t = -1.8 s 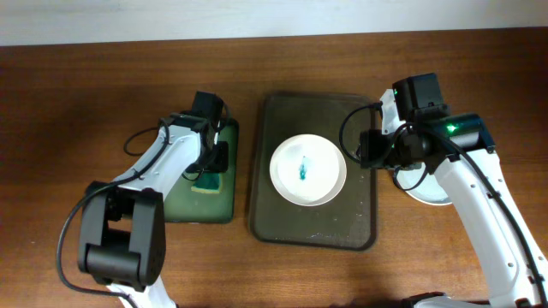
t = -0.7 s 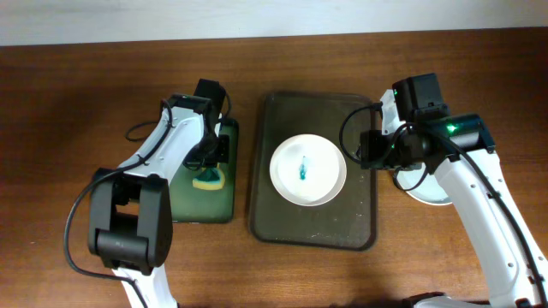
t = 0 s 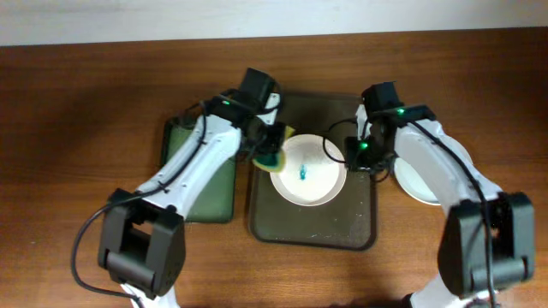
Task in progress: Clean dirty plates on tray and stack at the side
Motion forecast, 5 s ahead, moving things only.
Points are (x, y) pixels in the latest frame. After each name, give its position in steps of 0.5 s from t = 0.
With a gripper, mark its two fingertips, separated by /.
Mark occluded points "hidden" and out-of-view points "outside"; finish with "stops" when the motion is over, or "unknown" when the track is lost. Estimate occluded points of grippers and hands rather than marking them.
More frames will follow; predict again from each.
green and yellow sponge: (273, 150) (292, 164) (298, 166) (309, 167) (304, 169) (307, 170) (311, 172) (301, 169) (295, 157) (289, 144) (308, 163)
robot's left gripper: (272, 143)/(272, 143) (296, 158)/(296, 158) (310, 164)/(310, 164) (301, 159)/(301, 159) (324, 166)/(324, 166) (285, 156)/(285, 156) (324, 169)/(324, 169) (285, 160)/(285, 160) (221, 129)/(221, 129) (267, 137)/(267, 137) (312, 158)/(312, 158)
robot's right gripper: (346, 166)/(355, 166) (341, 170)/(341, 170) stops

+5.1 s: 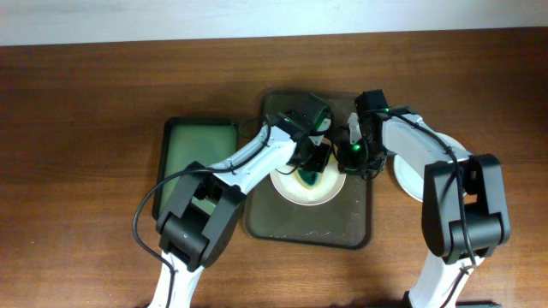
green and yellow sponge: (313, 169) (303, 170) (293, 162) (311, 163) (253, 145) (215, 165) stops
white plate: (307, 169) (305, 169) (305, 169) (305, 169) (305, 170) (310, 167) (322, 157) (327, 152) (321, 146) stops
robot's left gripper: (320, 164)/(320, 164) (304, 164)/(304, 164) (307, 155)/(307, 155) (318, 163)/(318, 163) (241, 120)/(241, 120) (203, 162)/(210, 160) (186, 154)/(226, 147) stops
robot's right gripper: (342, 172)/(342, 172) (340, 172)/(340, 172) (339, 173)/(340, 173) (339, 173)/(339, 173) (339, 174)/(340, 174) (354, 165)/(355, 165) (363, 152)/(363, 152) (363, 150)/(363, 150) (351, 147)/(352, 147) stops

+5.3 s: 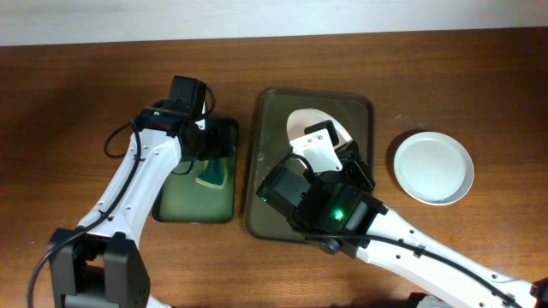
white plate: (321, 144) (356, 143) (390, 141) (432, 162) stops
robot's left gripper: (186, 154)/(226, 147) (186, 154)/(226, 147) (186, 154)/(226, 147) (186, 154)/(226, 147) (186, 154)/(226, 147) (186, 154)/(226, 147) (186, 154)/(227, 147) (186, 154)/(227, 147) (186, 154)/(227, 147) (191, 153)/(232, 148) (129, 142)/(178, 129)
robot's right gripper: (354, 144)/(354, 144) (353, 143)/(353, 143) (414, 145)/(414, 145) (481, 179)/(490, 188) (384, 141)/(421, 141) (366, 172)/(413, 154) (386, 196)/(436, 185) (369, 189)/(413, 180) stops

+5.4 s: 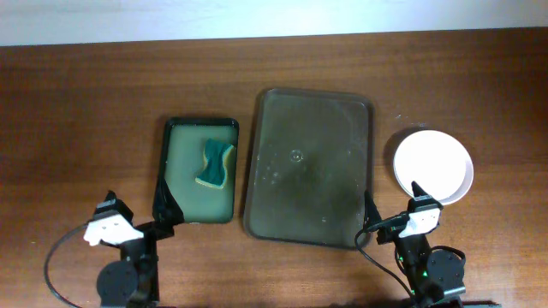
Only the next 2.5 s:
robot's left gripper: (113, 191)/(159, 176) (128, 202)/(170, 189) stops

